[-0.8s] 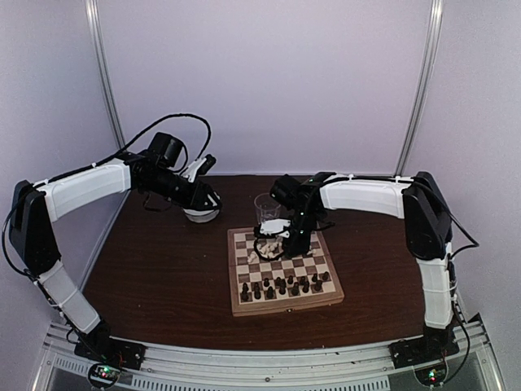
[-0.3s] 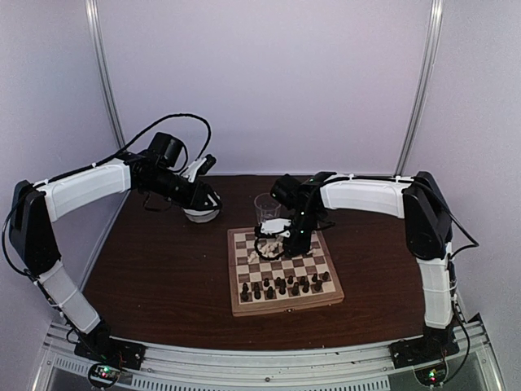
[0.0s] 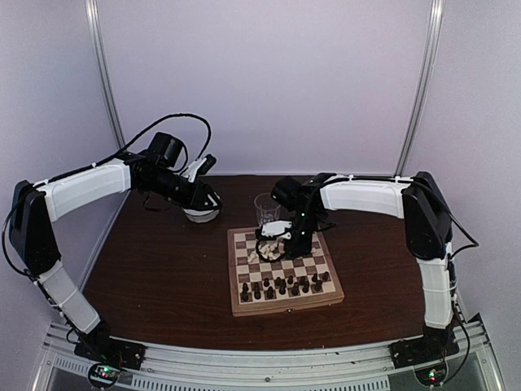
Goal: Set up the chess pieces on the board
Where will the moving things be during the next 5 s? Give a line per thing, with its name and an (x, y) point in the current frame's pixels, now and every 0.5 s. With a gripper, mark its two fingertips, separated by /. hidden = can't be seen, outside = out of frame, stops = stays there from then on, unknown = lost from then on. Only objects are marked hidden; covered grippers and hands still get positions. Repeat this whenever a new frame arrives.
dark chess piece: hidden hidden hidden (300, 225) (306, 226) (307, 226) (307, 226) (313, 224) (341, 246) hidden hidden
robot's left gripper: (212, 206)/(221, 207) (213, 206)/(222, 207) (218, 209)/(226, 209) (264, 219)/(271, 221) (287, 223)/(296, 223) (294, 226)/(302, 226) (304, 225)/(308, 224) (308, 226)/(310, 225) (338, 234)/(341, 236) (338, 276)/(341, 280) (334, 281)/(335, 285)
robot's right gripper: (292, 258)/(293, 250) (293, 261)/(294, 254) (293, 253)/(294, 249) (307, 236)/(307, 231) (310, 234)/(310, 229) (310, 235)/(310, 229) (310, 235)/(310, 229) (316, 240)/(317, 227) (384, 217)/(392, 210) stops

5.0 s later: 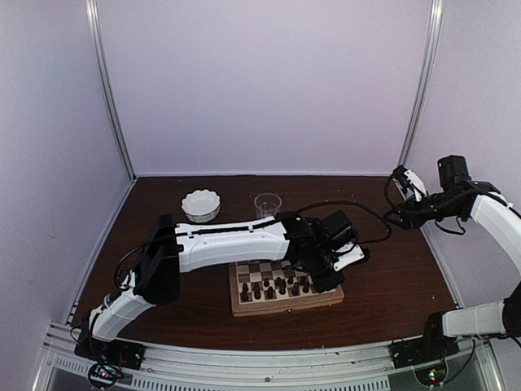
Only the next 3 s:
robot's left gripper: (333, 281)/(335, 285) (330, 282)/(331, 286) (329, 282)/(332, 289) (330, 283)/(333, 291) (328, 280)/(331, 288) (328, 278)/(332, 289) (308, 213)/(321, 239)
robot's right gripper: (385, 217)/(394, 211) (384, 218)/(393, 212) (383, 218)/(392, 212) (383, 218)/(392, 212) (383, 218)/(392, 212) (383, 219)/(392, 213) (394, 189)/(414, 178)

